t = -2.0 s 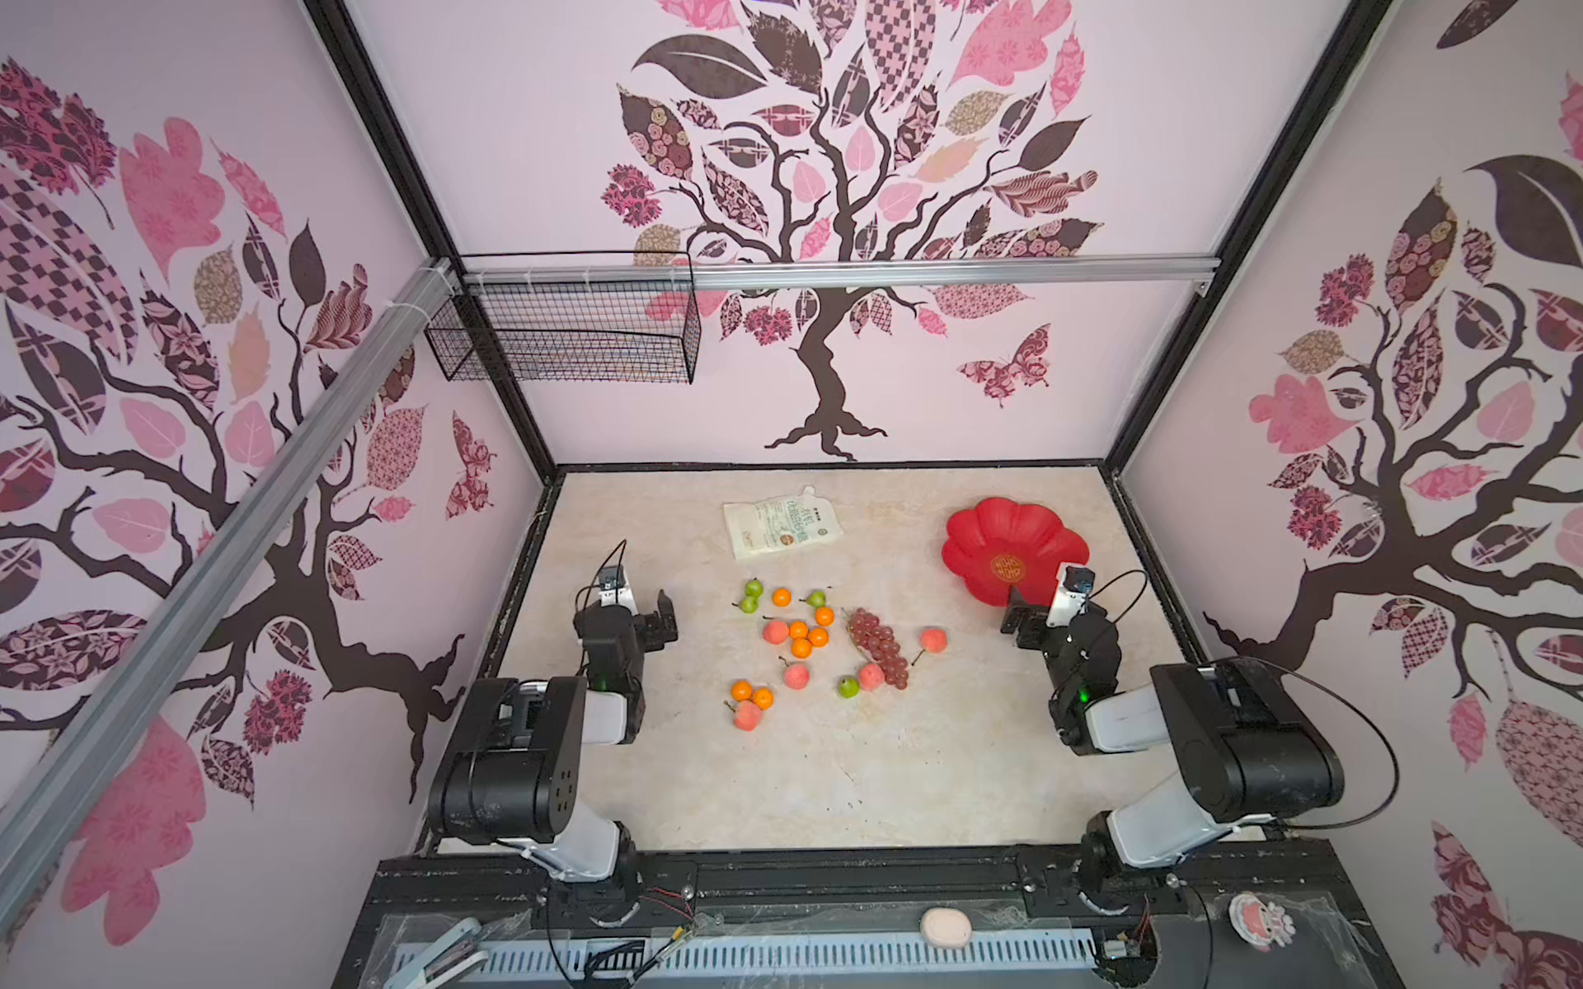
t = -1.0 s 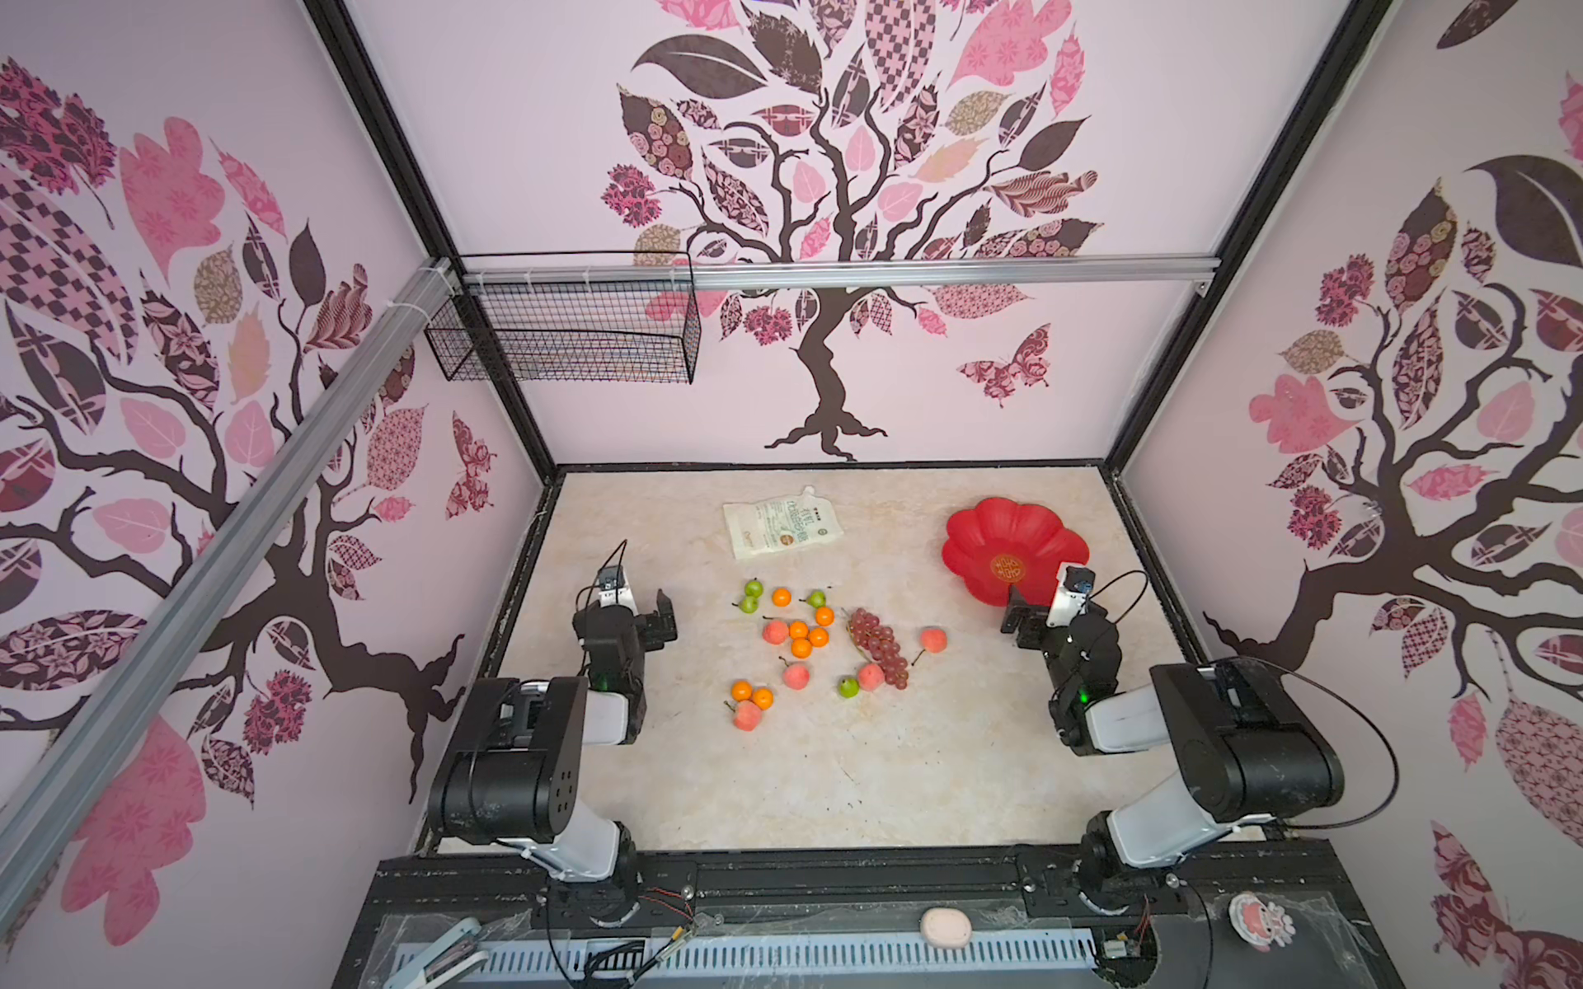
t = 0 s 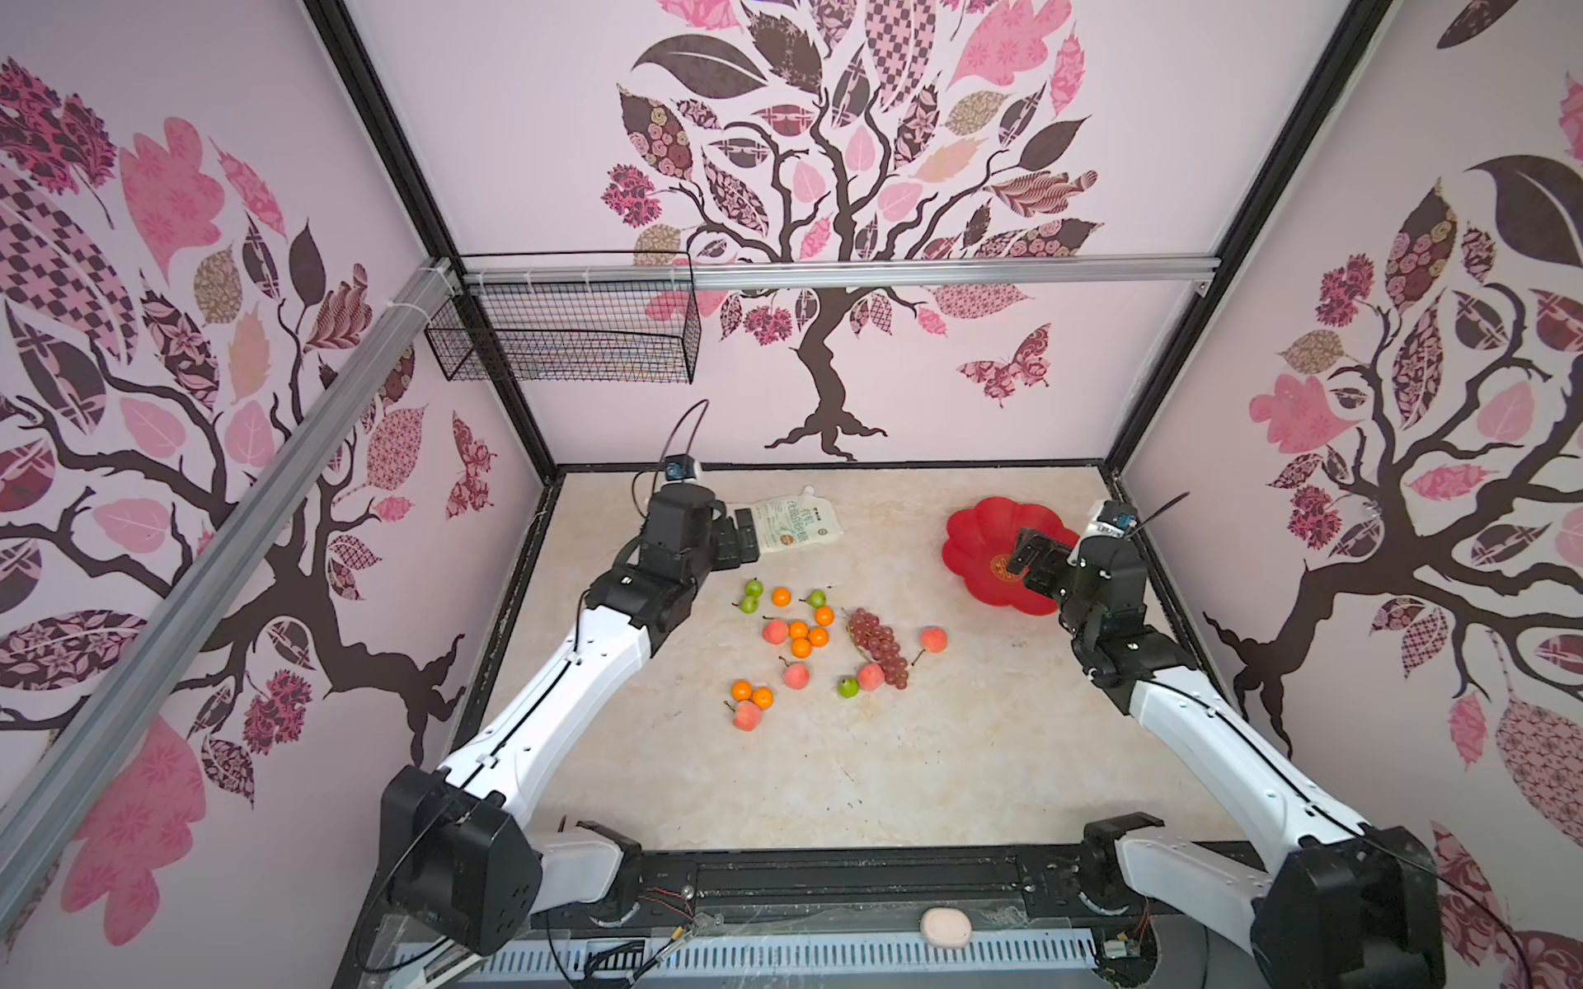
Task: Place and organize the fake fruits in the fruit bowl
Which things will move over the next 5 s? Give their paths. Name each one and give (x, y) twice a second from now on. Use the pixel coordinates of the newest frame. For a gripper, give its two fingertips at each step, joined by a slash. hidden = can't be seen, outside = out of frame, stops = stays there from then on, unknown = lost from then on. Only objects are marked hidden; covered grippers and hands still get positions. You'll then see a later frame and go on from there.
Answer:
red flower-shaped bowl: (1014, 551) (1014, 551) (1014, 551) (1014, 551) (1014, 551) (1017, 551) (1020, 550) (1022, 549) (1009, 549) (972, 549) (911, 547)
robot's left gripper: (679, 526)/(745, 517) (794, 510)/(851, 506) (787, 529)/(833, 517) (791, 537)/(838, 527) (796, 539)/(842, 531) (801, 528)/(843, 517) (802, 526)/(845, 515) (803, 524)/(844, 512) (794, 521)/(834, 506) (731, 502)/(771, 481) (682, 566)/(736, 546)
robot's right gripper: (1020, 532)/(1076, 556) (961, 541)/(1013, 560) (931, 548)/(979, 564) (930, 555)/(977, 567) (930, 564)/(969, 560) (945, 557)/(967, 552) (949, 556)/(960, 553) (951, 556)/(957, 554) (952, 555)/(955, 555) (917, 562)/(919, 562) (854, 561)/(855, 561)

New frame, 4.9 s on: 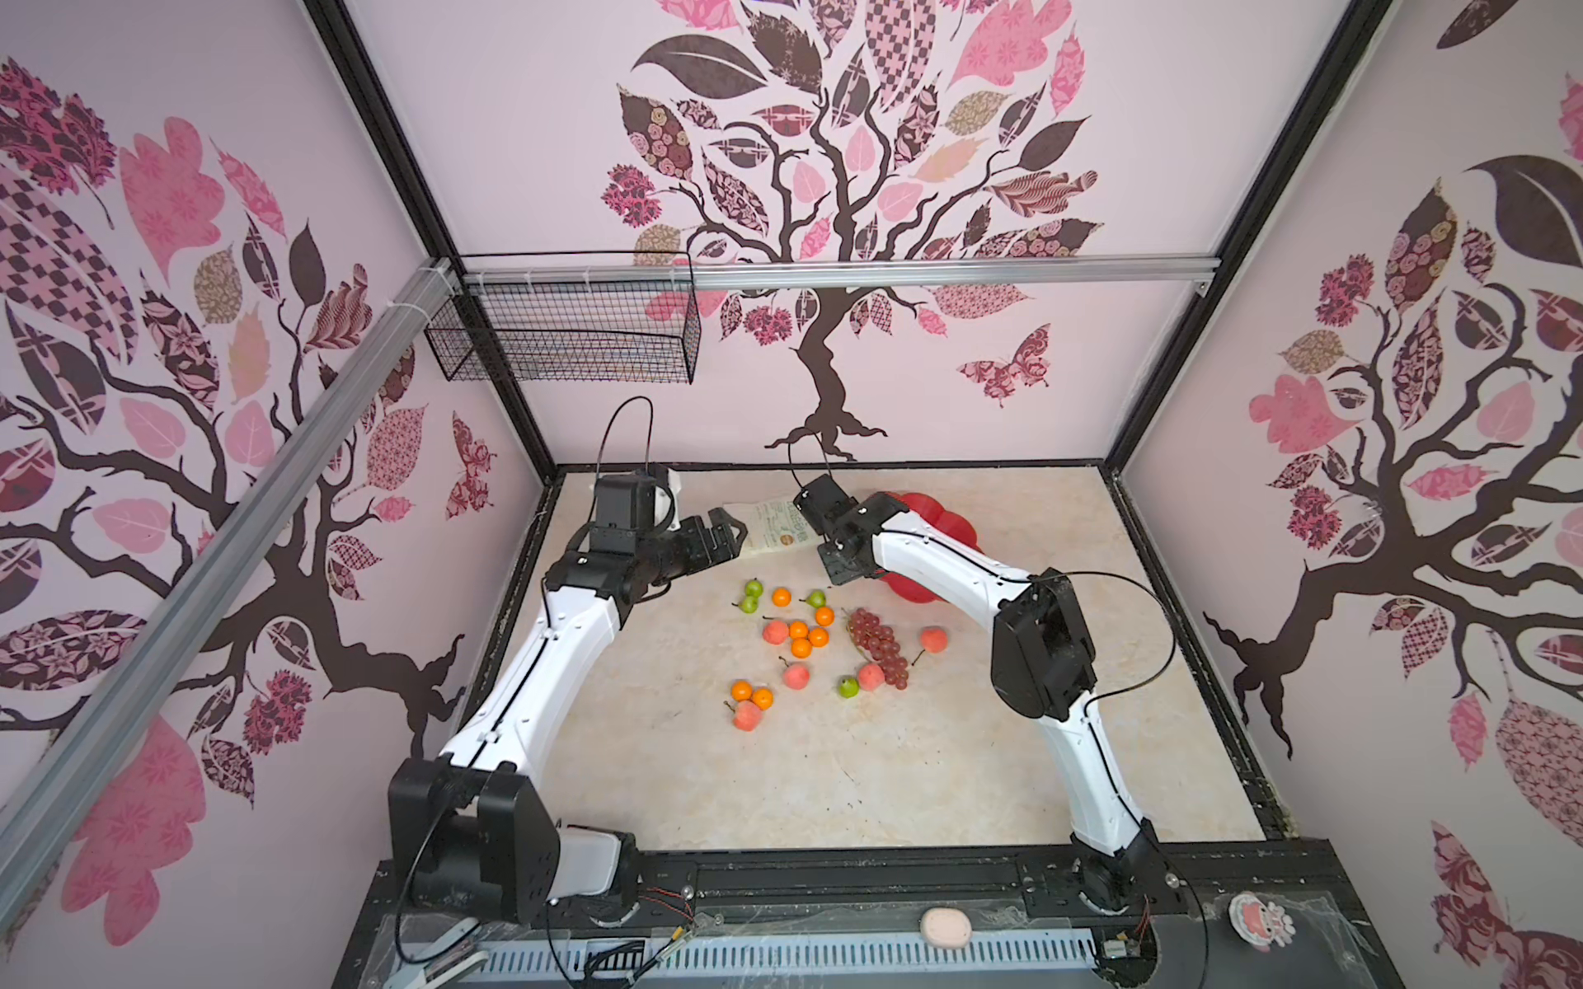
bunch of red grapes: (878, 645) (878, 645) (878, 645) (878, 645) (878, 645) (878, 645) (880, 642) (882, 640) (882, 623) (881, 586) (890, 552)
robot's left gripper: (693, 549)/(744, 529) (684, 600)/(740, 584) (729, 638)/(777, 621) (733, 643)/(770, 614) (732, 649)/(766, 617) (738, 645)/(772, 615) (738, 644)/(773, 616) (744, 618)/(784, 597) (756, 610)/(802, 599) (779, 580)/(829, 583) (796, 538)/(847, 540)
robot's right gripper: (859, 558)/(861, 558) (843, 579)/(850, 575) (841, 589)/(856, 582) (838, 611)/(849, 605) (833, 609)/(844, 602) (836, 617)/(848, 609) (842, 615)/(843, 615) (851, 604)/(852, 604) (886, 584)/(886, 584) (882, 546)/(882, 546) (890, 507)/(890, 507)

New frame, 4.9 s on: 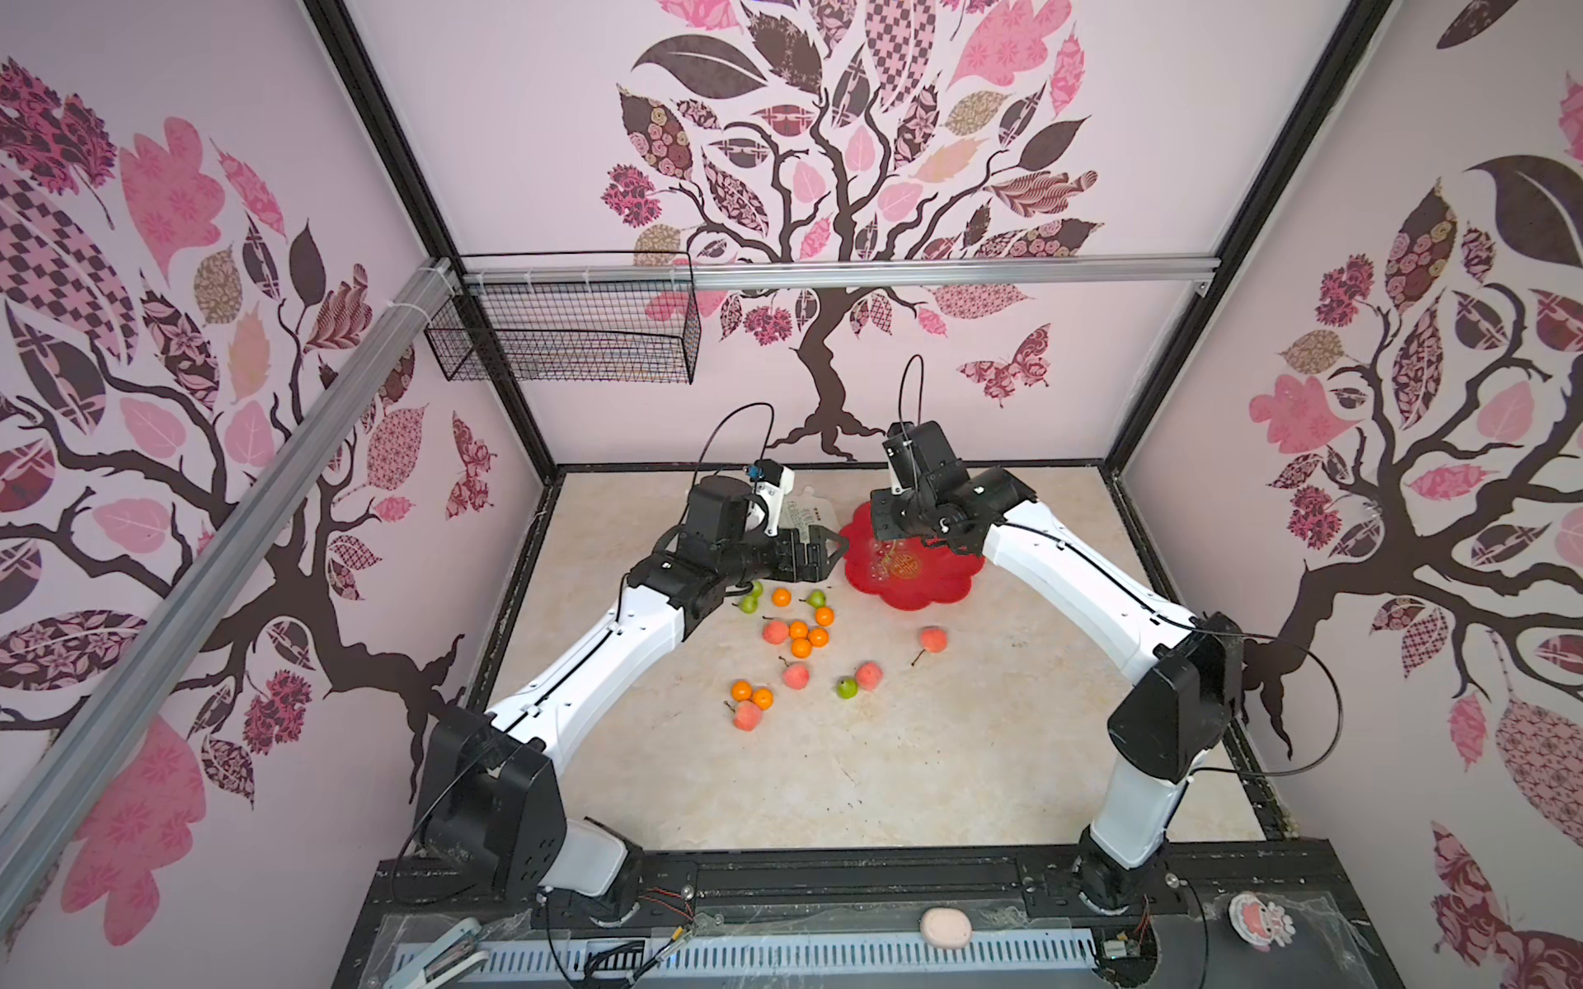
bunch of red grapes: (886, 554) (918, 537) (916, 544) (928, 546) (937, 546) stops
robot's left gripper: (795, 540)/(846, 544) (813, 534)/(867, 540) (842, 545)/(895, 555) (859, 550)/(910, 560) (865, 549)/(916, 557) (850, 547)/(904, 552) (823, 557)/(881, 560) (796, 629)/(851, 642) (742, 671)/(791, 666) stops
robot's right gripper: (887, 511)/(888, 511) (918, 494)/(918, 494) (916, 513)/(917, 513) (946, 498)/(946, 498) (951, 500)/(957, 501) (950, 511)/(972, 515) (966, 522)/(991, 529) (914, 627)/(938, 630) (848, 672)/(864, 668) (838, 685)/(854, 679) (836, 690)/(850, 684)

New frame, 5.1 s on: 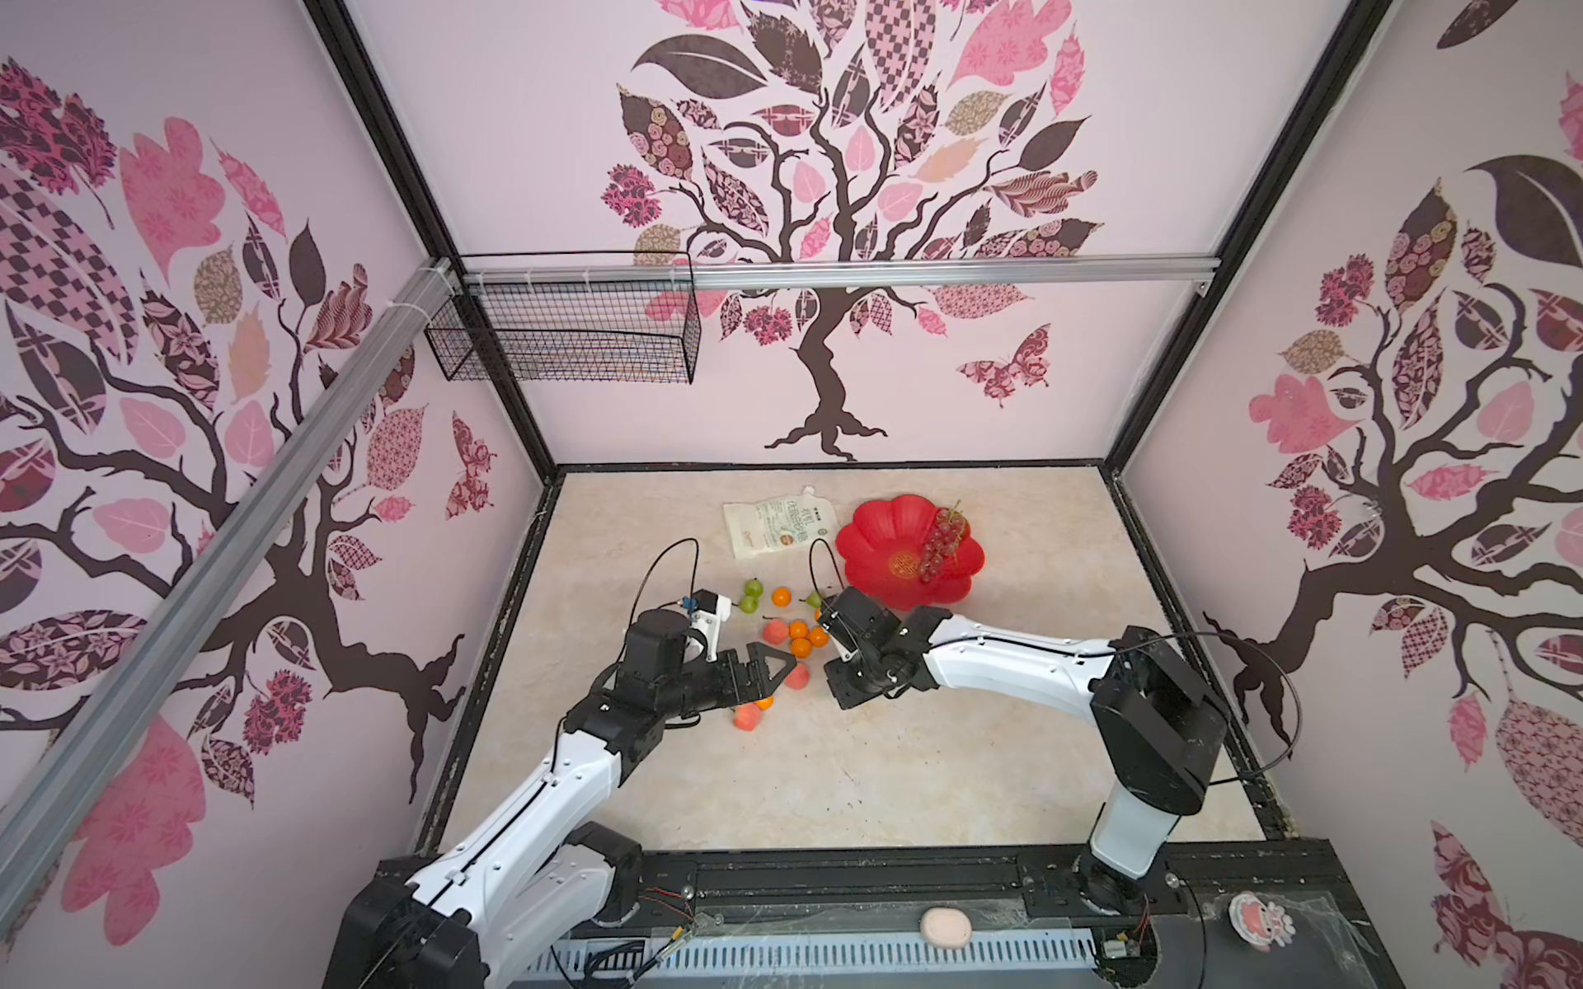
small green fruit: hidden hidden hidden hidden (836, 653) (903, 598) (940, 574) (942, 583) (935, 586) (918, 582) (907, 577)
robot's left gripper: (753, 673)/(795, 663) (753, 672)/(795, 662) (754, 672)/(795, 662) (753, 673)/(795, 664) (762, 636)/(806, 631) (824, 588)/(870, 590) (864, 565)/(915, 568) (870, 566)/(923, 571) (868, 569)/(922, 575) (828, 562)/(882, 564) (757, 562)/(808, 553)
robot's right gripper: (836, 690)/(850, 684) (830, 684)/(844, 678) (833, 681)/(842, 678) (838, 680)/(839, 679) (837, 647)/(838, 647) (911, 582)/(911, 582) (950, 559)/(950, 559) (954, 576)/(954, 576) (953, 569)/(959, 571) (947, 553)/(965, 558) (860, 551)/(880, 549)

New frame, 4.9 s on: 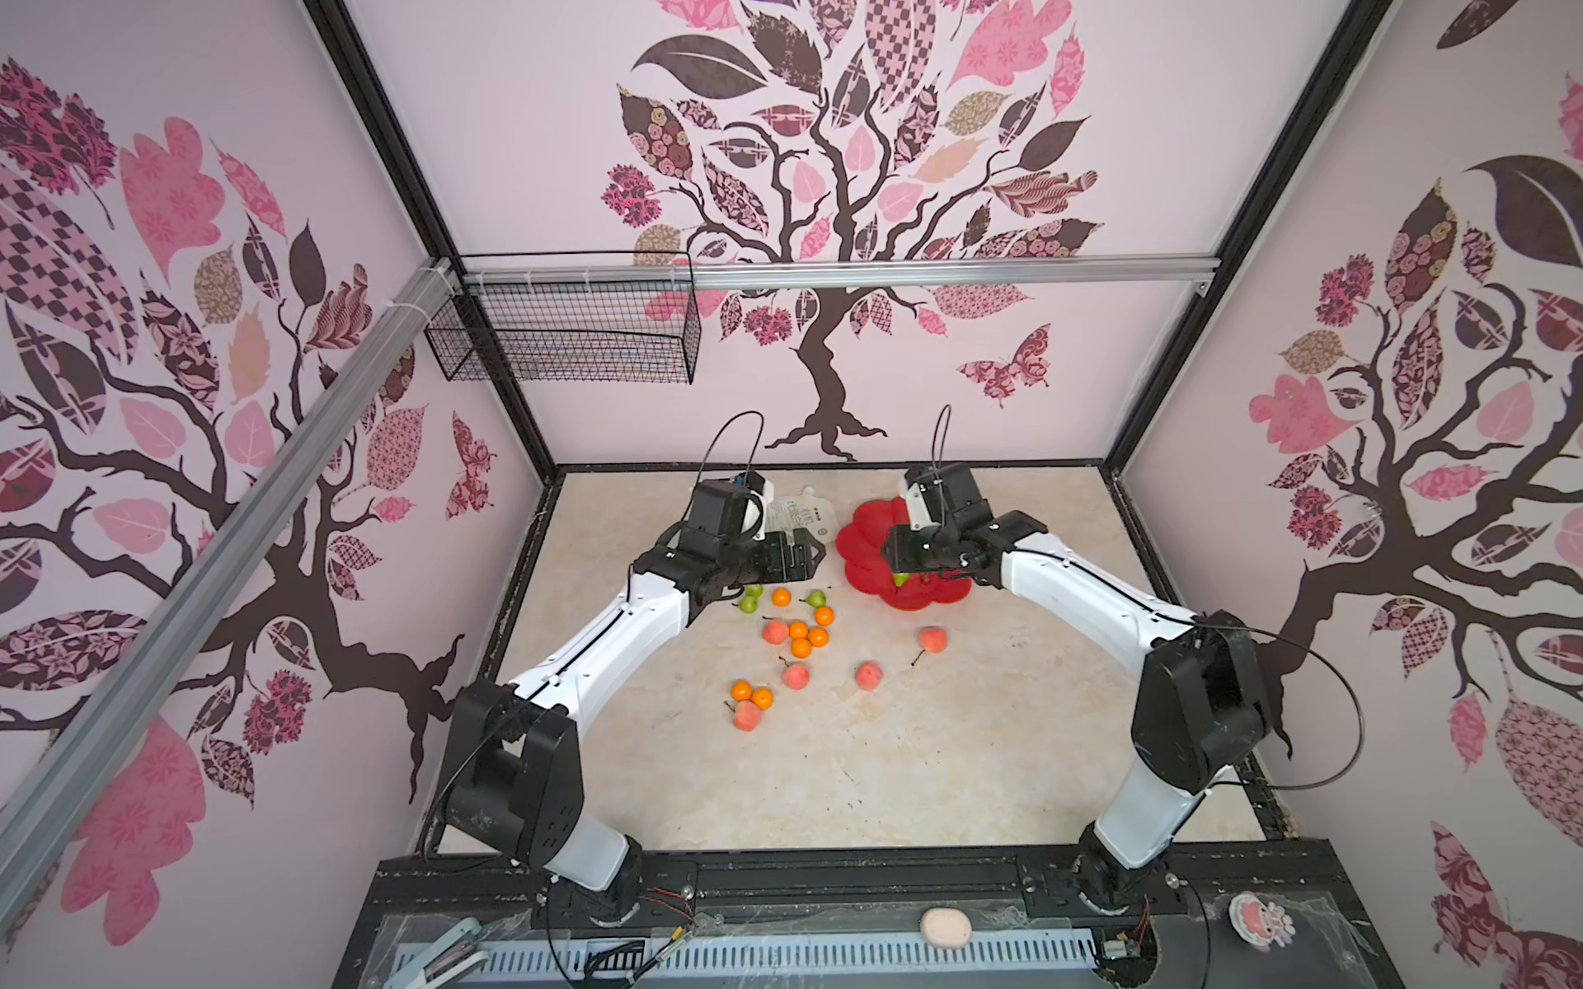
robot's left gripper: (769, 556)/(822, 550) (733, 558)/(774, 538) (719, 551)/(756, 526) (717, 551)/(752, 525) (716, 550)/(750, 524) (716, 551)/(750, 525) (716, 551)/(751, 525) (722, 542)/(757, 520) (789, 563)/(831, 556) (867, 558)/(915, 562) (865, 571)/(914, 576)
robot's right gripper: (884, 550)/(903, 550) (808, 577)/(826, 570) (803, 591)/(823, 581) (800, 597)/(821, 586) (803, 604)/(822, 593) (805, 604)/(821, 595) (805, 602)/(819, 594) (805, 574)/(820, 566) (869, 565)/(886, 562) (930, 570)/(948, 570) (930, 568)/(948, 569)

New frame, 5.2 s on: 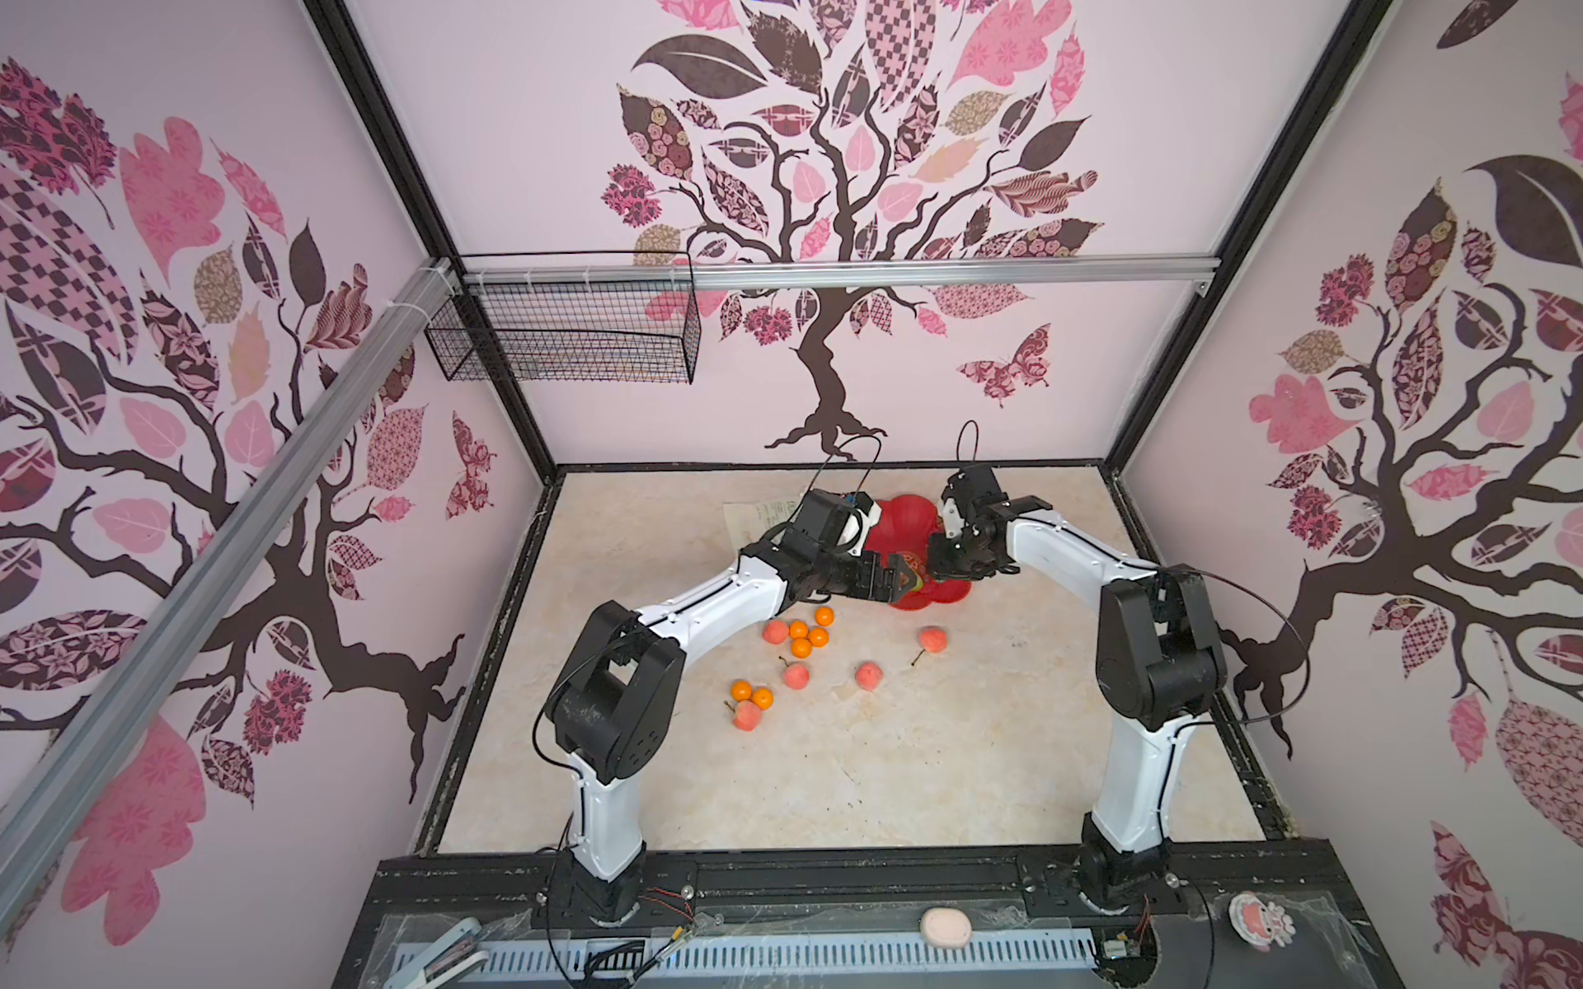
robot's left gripper: (864, 575)/(912, 580) (862, 577)/(911, 582) (856, 571)/(906, 575) (793, 532)/(844, 528) (726, 564)/(776, 549) (677, 590)/(723, 563) (669, 588)/(713, 559) stops
robot's right gripper: (928, 570)/(946, 571) (925, 579)/(944, 580) (926, 573)/(948, 574) (882, 552)/(907, 551) (816, 561)/(840, 556) (760, 589)/(783, 581) (740, 602)/(763, 595) stops

